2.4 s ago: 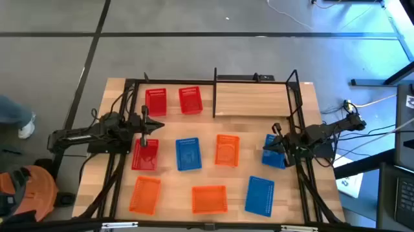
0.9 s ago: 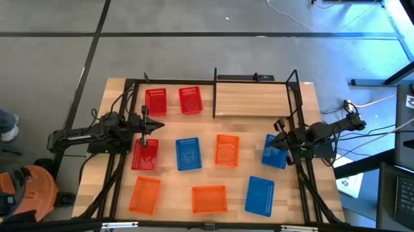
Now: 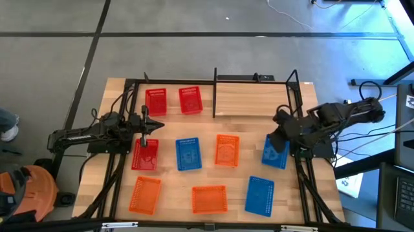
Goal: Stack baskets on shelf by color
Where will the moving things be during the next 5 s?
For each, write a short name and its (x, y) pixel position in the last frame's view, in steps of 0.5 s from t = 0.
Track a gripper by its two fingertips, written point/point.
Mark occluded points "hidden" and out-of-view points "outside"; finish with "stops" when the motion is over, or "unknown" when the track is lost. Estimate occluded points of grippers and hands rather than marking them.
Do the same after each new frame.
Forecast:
blue plastic basket: (275, 151) (275, 151) (275, 151) (275, 151) (276, 151) (277, 143) (276, 116) (274, 97) stops
robot's left gripper: (164, 126)/(164, 126) (164, 123)/(164, 123) (163, 122)/(163, 122) (159, 116)/(159, 116) (164, 113)/(164, 113) (164, 114)/(164, 114) (165, 120)/(165, 120) stops
robot's right gripper: (267, 137)/(267, 137) (264, 144)/(265, 143) (264, 144)/(270, 144) (264, 149)/(269, 149) (262, 152)/(268, 152) (264, 147)/(264, 147) (265, 118)/(265, 118) (264, 97)/(264, 97) (266, 99)/(266, 99) (265, 98)/(267, 98) (255, 94)/(258, 93)

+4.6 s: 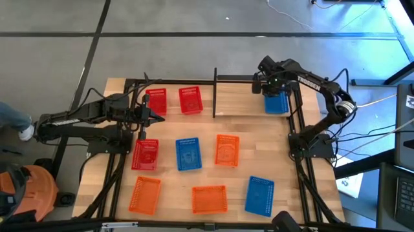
blue plastic basket: (259, 196) (259, 196) (259, 196) (259, 196) (259, 196) (259, 196) (259, 196) (259, 196) (259, 195) (259, 185) (262, 140)
robot's right gripper: (264, 96)/(267, 96) (253, 105)/(255, 103) (264, 168)/(264, 165) (257, 178)/(257, 175) (262, 174)/(263, 171) (263, 179)/(264, 177) (262, 177)/(263, 174) (260, 182)/(260, 177) (258, 182)/(259, 177) (261, 172)/(261, 172) (259, 123)/(259, 123)

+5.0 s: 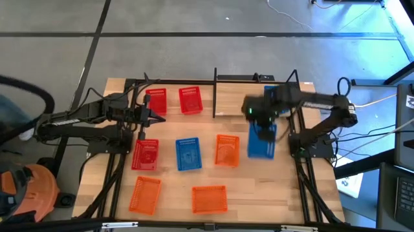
blue plastic basket: (262, 140) (278, 101) (278, 97) (278, 97) (278, 97) (277, 97) (277, 97) (276, 97) (277, 97) (279, 98) (280, 98)
robot's left gripper: (166, 121)/(166, 121) (166, 117)/(166, 117) (167, 113)/(167, 113) stops
robot's right gripper: (259, 123)/(259, 123) (275, 86)/(275, 86) (276, 83)/(276, 83) (276, 83)/(276, 83) (276, 84)/(276, 82) (276, 83)/(276, 82) (275, 84)/(275, 83) (276, 84)/(276, 83) (277, 83)/(277, 83) (278, 81)/(278, 80) (283, 85)/(283, 84)

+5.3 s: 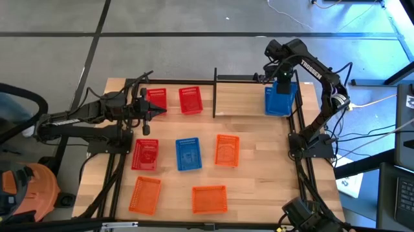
robot's left gripper: (167, 111)/(167, 111) (167, 110)/(167, 110) (167, 108)/(167, 108) (167, 107)/(167, 107) (160, 112)/(160, 112) (159, 115)/(161, 118) (181, 130)/(181, 134) (185, 139)/(185, 142) (185, 136)/(185, 140) (185, 137)/(185, 140) (184, 139)/(184, 143)
robot's right gripper: (282, 85)/(283, 84) (282, 79)/(283, 76) (275, 83)/(275, 83) (280, 107)/(280, 107) (276, 110)/(276, 110) stops

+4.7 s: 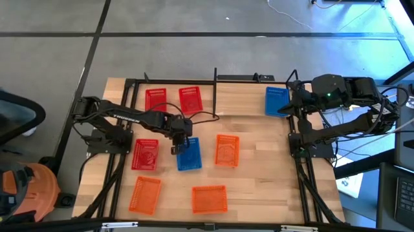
blue plastic basket: (188, 154) (188, 153) (193, 139) (204, 103) (204, 87) (204, 86) (204, 88) (204, 89) (205, 92) (210, 89) (259, 73)
robot's left gripper: (185, 137)/(185, 141) (187, 138)/(187, 142) (188, 130)/(188, 130) (195, 87)/(195, 87) (190, 75)/(190, 75) (190, 75)/(190, 75) (191, 78)/(191, 78) (192, 81)/(192, 81) (196, 81)/(196, 82) (198, 81)/(201, 84) (197, 85)/(200, 88)
robot's right gripper: (277, 113)/(277, 113) (277, 113)/(277, 113) (271, 116)/(271, 115) (249, 107)/(250, 101) (223, 92)/(225, 85) (217, 87)/(220, 81) (215, 84)/(218, 78) (211, 85)/(212, 82) (211, 83)/(211, 83) (217, 77)/(217, 77) (271, 67)/(271, 67)

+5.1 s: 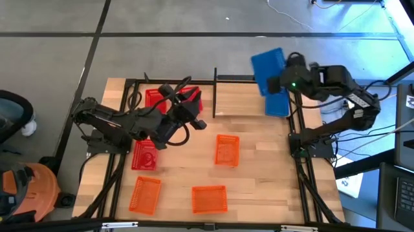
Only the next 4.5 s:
blue plastic basket: (270, 71) (286, 84) (282, 96) (278, 91) (280, 92) (280, 96) (279, 97) (275, 98) stops
robot's left gripper: (196, 84)/(199, 88) (195, 81)/(199, 84) (200, 82)/(203, 86) (206, 90)/(208, 93) (195, 103)/(196, 107) (196, 110)/(196, 114) stops
robot's right gripper: (281, 73)/(281, 73) (294, 89)/(294, 89) (288, 103)/(288, 103) (283, 99)/(283, 99) (285, 101)/(285, 101) (289, 102)/(289, 102) (286, 101)/(286, 101) (283, 101)/(285, 102) (278, 89)/(282, 91) (266, 113)/(266, 113)

